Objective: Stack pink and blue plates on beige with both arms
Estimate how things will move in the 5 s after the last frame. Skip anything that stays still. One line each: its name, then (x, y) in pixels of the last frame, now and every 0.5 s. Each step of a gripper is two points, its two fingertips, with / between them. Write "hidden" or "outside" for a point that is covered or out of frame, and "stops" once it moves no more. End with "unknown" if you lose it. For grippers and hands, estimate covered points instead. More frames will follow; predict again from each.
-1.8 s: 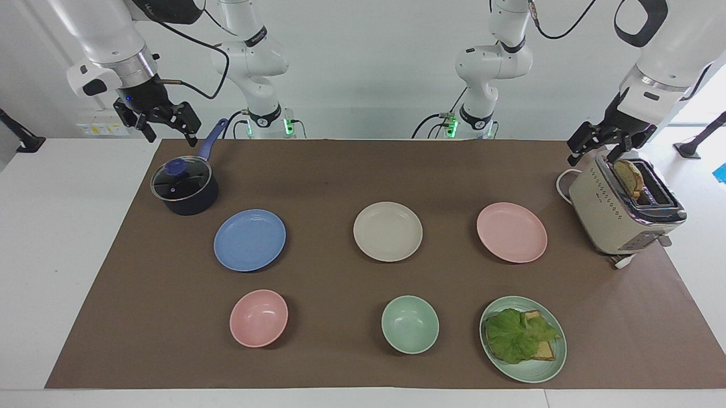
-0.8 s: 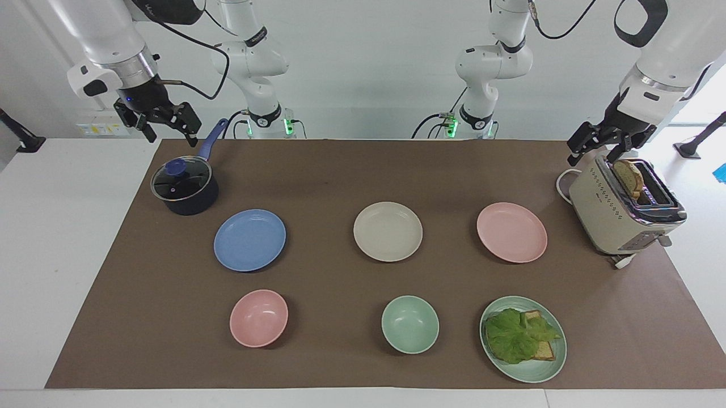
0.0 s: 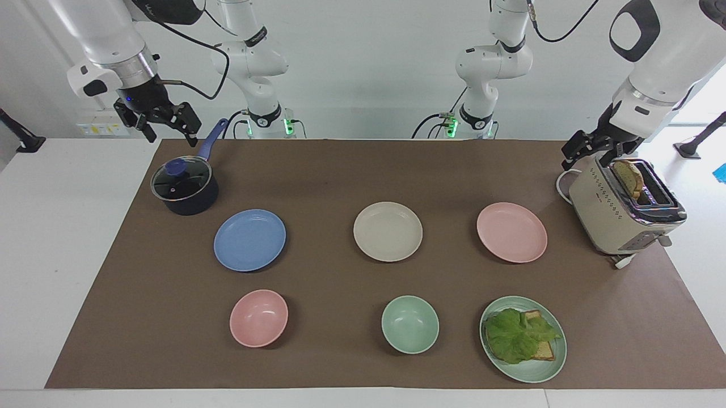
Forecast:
pink plate: (512, 232) (512, 232) (512, 232) (512, 232) (512, 233) (513, 234) (510, 228) (499, 213) (461, 209) (421, 210) (400, 218)
robot's left gripper: (563, 176)/(597, 172) (549, 197)/(580, 193) (539, 217)/(567, 211) (535, 229)/(561, 224) (534, 230)/(551, 227) (541, 228)/(543, 228) (541, 219)/(543, 219) (536, 206)/(537, 206) (483, 200)/(485, 200) (445, 204)/(446, 204) (425, 216)/(426, 216)

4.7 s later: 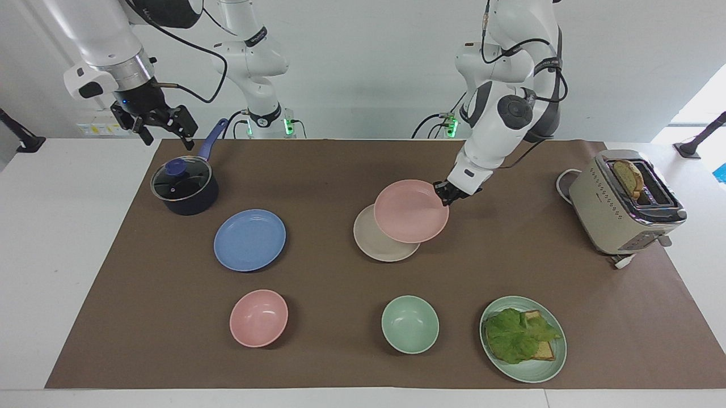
pink plate: (411, 211) (390, 224) (389, 228) stops
blue plate: (250, 240) (250, 240) (250, 240) (250, 240) (250, 240) (250, 240) (250, 240) (250, 240) (248, 243) (252, 242) (279, 224)
robot's left gripper: (434, 209)/(435, 209) (422, 217)/(424, 217) (418, 218)/(429, 217) (416, 219)/(444, 216) (474, 223)/(503, 219) (520, 209)/(551, 207) (537, 194)/(570, 191) (551, 170)/(587, 167) (556, 157)/(592, 155) stops
robot's right gripper: (154, 145)/(192, 150) (158, 147)/(197, 151) (158, 147)/(196, 151) (157, 148)/(196, 152) (173, 180)/(209, 184) (192, 226)/(225, 228) (200, 243)/(231, 244) (198, 245)/(227, 246) (213, 247)/(219, 248) (214, 241)/(216, 241) (237, 223)/(239, 223)

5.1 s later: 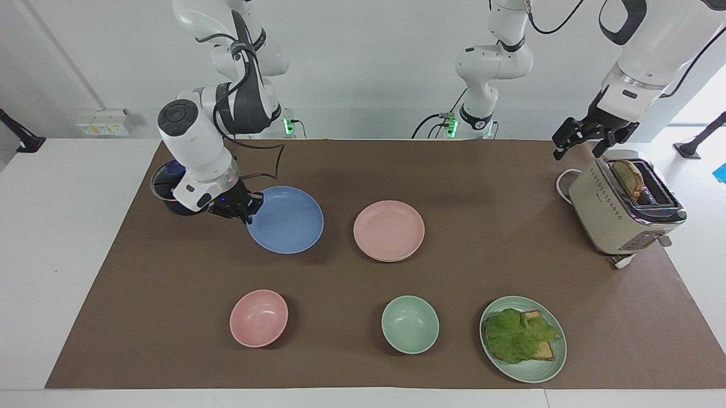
blue plate: (285, 220) (338, 216) (375, 220) (383, 221) (384, 221) (385, 221) (388, 223) stops
robot's right gripper: (245, 222)/(247, 221) (299, 218)/(301, 218) (339, 222)/(341, 222) (349, 224)/(350, 224) (351, 225)/(352, 224) (350, 226)/(352, 225) (353, 227)/(356, 226) (341, 230)/(367, 225) (285, 233)/(319, 230) (248, 213)/(285, 213) (226, 160)/(264, 165)

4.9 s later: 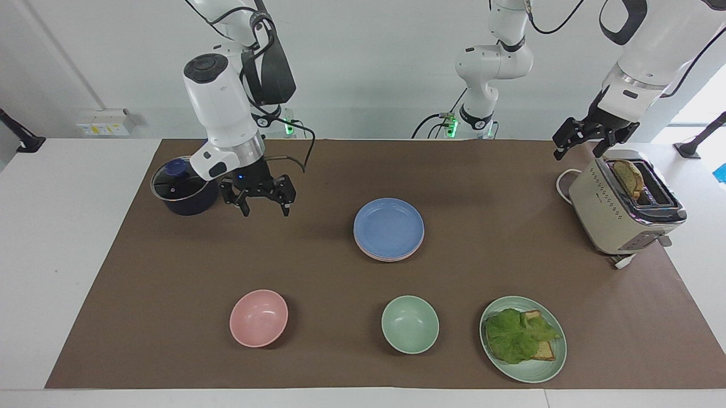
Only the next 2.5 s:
robot's right gripper: (233, 173)/(271, 177) (186, 143)/(222, 152) (151, 134)/(188, 141) (145, 135)/(183, 141) (152, 137)/(190, 141) (154, 137)/(192, 141)

